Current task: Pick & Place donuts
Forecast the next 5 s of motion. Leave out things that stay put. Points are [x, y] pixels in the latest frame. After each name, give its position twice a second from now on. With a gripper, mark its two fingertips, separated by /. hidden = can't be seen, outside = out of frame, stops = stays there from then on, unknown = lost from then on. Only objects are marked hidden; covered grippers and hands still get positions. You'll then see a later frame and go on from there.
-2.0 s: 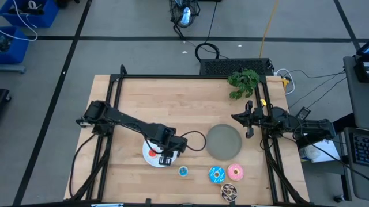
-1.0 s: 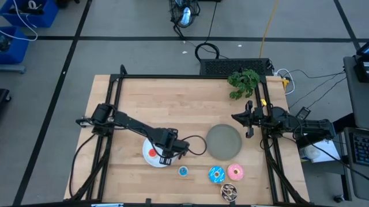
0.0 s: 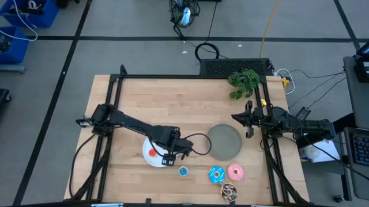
robot's left gripper: [175, 142]/[173, 155] [177, 153]/[177, 154] [177, 153]/[177, 154] [178, 153]/[177, 154] [188, 161]/[188, 161] [188, 169]/[188, 170] [189, 168]/[184, 176] [188, 167]/[181, 177] [188, 165]/[183, 175] stops

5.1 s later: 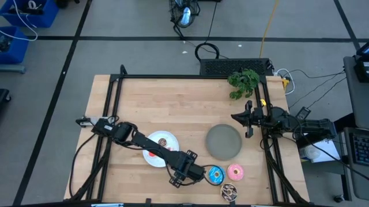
robot's left gripper: [188, 168]/[185, 173] [181, 162]/[178, 168] [166, 147]/[164, 154] [165, 153]/[164, 160] [163, 156]/[162, 163] [162, 154]/[162, 160] [162, 154]/[161, 160] [162, 151]/[161, 161] [162, 147]/[160, 159] [155, 136]/[155, 137] [150, 123]/[150, 123]

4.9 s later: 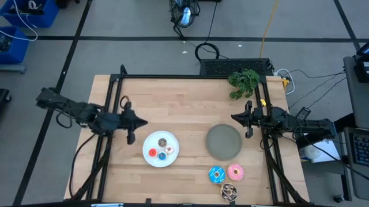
robot's left gripper: [149, 121]/[149, 122] [145, 113]/[145, 114] [146, 115]/[146, 115] [146, 117]/[146, 118] [145, 115]/[146, 117] stops
robot's right gripper: [231, 116]/[231, 116] [232, 116]/[232, 116] [232, 116]/[232, 116] [231, 117]/[231, 117] [233, 116]/[233, 116] [219, 136]/[219, 136] [226, 164]/[226, 164] [235, 167]/[235, 167] [237, 172]/[239, 165] [235, 174]/[237, 166] [236, 172]/[237, 169]

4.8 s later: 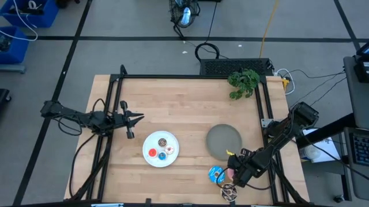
large pink donut: [235, 172] [231, 163] [226, 155] [223, 146] [220, 139] [220, 134] [221, 134] stops
robot's right gripper: [235, 173]/[236, 167] [237, 168]/[237, 167] [229, 155]/[229, 155] [223, 143]/[223, 142] [220, 131]/[220, 131] [220, 131]/[220, 131] [220, 127]/[221, 126] [223, 131]/[223, 131] [223, 131]/[223, 131] [220, 134]/[224, 129] [220, 133]/[223, 126]

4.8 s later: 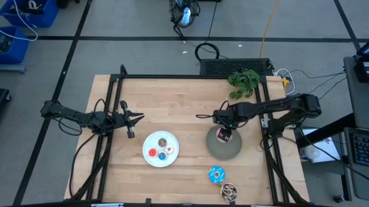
robot's right gripper: [222, 132]/[225, 125] [220, 143]/[222, 139] [218, 177]/[218, 176] [212, 178]/[211, 176] [213, 176]/[210, 166] [213, 176]/[210, 168] [213, 176]/[211, 169] [212, 170]/[211, 168] [218, 158]/[218, 158] [222, 155]/[222, 154] [220, 154]/[220, 153]

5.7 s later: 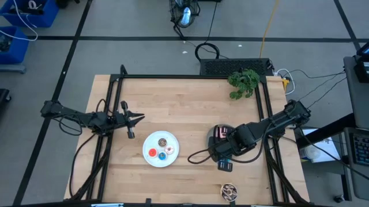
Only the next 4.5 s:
large blue donut: [224, 156] [222, 154] [215, 147] [215, 148] [215, 146] [216, 144] stops
robot's right gripper: [219, 152]/[219, 151] [217, 149]/[218, 149] [213, 141]/[213, 141] [212, 147]/[212, 147] [213, 143]/[213, 142] [212, 143]/[213, 140] [214, 142]/[216, 136] [215, 143]/[218, 133] stops

